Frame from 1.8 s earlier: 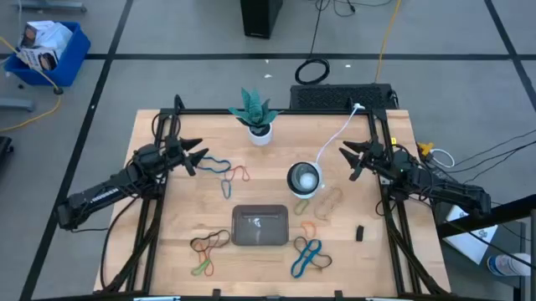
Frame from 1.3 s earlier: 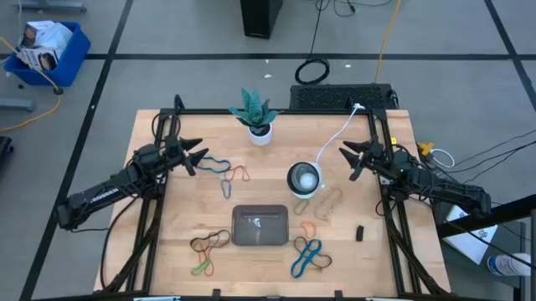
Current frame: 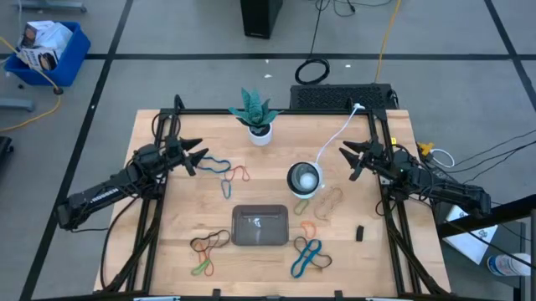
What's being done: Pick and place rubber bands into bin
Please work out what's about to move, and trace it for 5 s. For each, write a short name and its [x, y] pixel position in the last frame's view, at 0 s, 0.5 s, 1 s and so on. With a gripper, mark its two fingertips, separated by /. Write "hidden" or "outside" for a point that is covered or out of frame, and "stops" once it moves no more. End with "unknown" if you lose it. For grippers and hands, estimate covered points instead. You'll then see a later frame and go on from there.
robot's left gripper: [202, 140]/[208, 149] [202, 140]/[208, 149] [200, 137]/[206, 145] [205, 140]/[208, 150] [207, 136]/[211, 150] [210, 152]/[211, 167] [218, 167]/[213, 182] [226, 181]/[221, 191] [224, 187]/[221, 193] [224, 187]/[221, 192] [222, 191]/[222, 192]

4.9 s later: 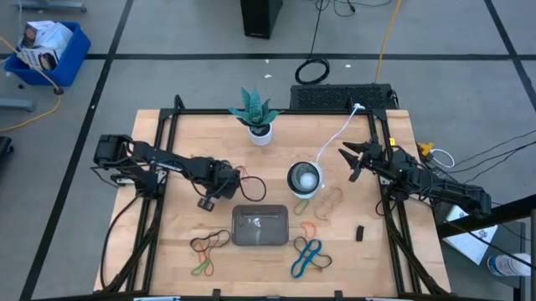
small light blue rubber band: hidden hidden hidden [252, 196] hidden hidden hidden hidden hidden [249, 218] [249, 218]
robot's left gripper: [222, 191]/[222, 192] [226, 189]/[226, 189] [238, 168]/[238, 168] [249, 192]/[249, 192] [249, 211]/[249, 211] [246, 221]/[246, 221] [247, 221]/[247, 221] [248, 218]/[248, 221] [249, 214]/[248, 226] [255, 191]/[254, 205] [250, 181]/[248, 195]

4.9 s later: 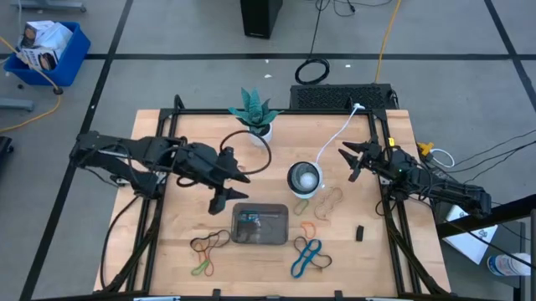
black rubber band: [210, 241] [210, 241] [210, 241] [210, 241] [210, 241] [210, 241] [210, 241] [210, 241] [212, 238] [222, 222] [232, 207]
robot's left gripper: [250, 181]/[248, 195] [248, 182]/[247, 195] [240, 183]/[239, 194] [225, 190]/[226, 201] [218, 205]/[220, 215] [222, 221]/[224, 230] [219, 227]/[221, 235] [218, 230]/[220, 238] [221, 233]/[221, 234] [225, 227]/[225, 227] [229, 196]/[229, 196]

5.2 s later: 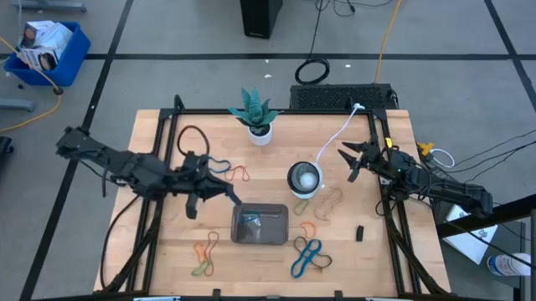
black rubber band: [236, 201] [255, 217] [258, 226] [263, 233] [268, 235] stops
robot's left gripper: [233, 186]/[233, 187] [259, 207]/[259, 207] [265, 221]/[265, 221] [264, 225]/[264, 227] [263, 223]/[264, 230] [244, 206]/[244, 215] [201, 201]/[208, 210] [203, 223]/[212, 230] [205, 229]/[213, 235] stops

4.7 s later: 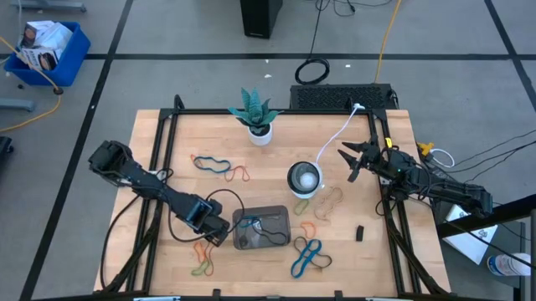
red rubber band: [210, 254] [210, 254] [210, 254] [210, 254] [210, 254] [216, 247] [231, 231] [246, 214] [254, 213] [258, 224] [260, 232]
robot's left gripper: [203, 228]/[211, 235] [203, 228]/[211, 235] [204, 232]/[212, 239] [205, 232]/[212, 239] [209, 234]/[209, 235] [216, 228]/[216, 228] [228, 200]/[228, 200] [241, 192]/[241, 192] [258, 215]/[258, 215] [258, 229]/[258, 229] [255, 230]/[255, 230]

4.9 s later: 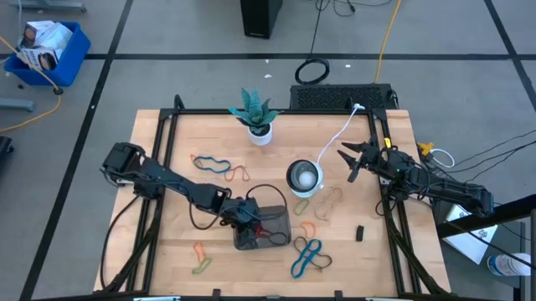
robot's left gripper: [254, 230]/[255, 230] [255, 230]/[255, 231] [258, 224]/[259, 232] [232, 213]/[234, 221] [198, 241]/[208, 242] [198, 250]/[209, 250] [199, 251]/[210, 251] [197, 251]/[208, 251] [202, 251]/[213, 251] [202, 251]/[212, 251] [206, 249]/[207, 249]

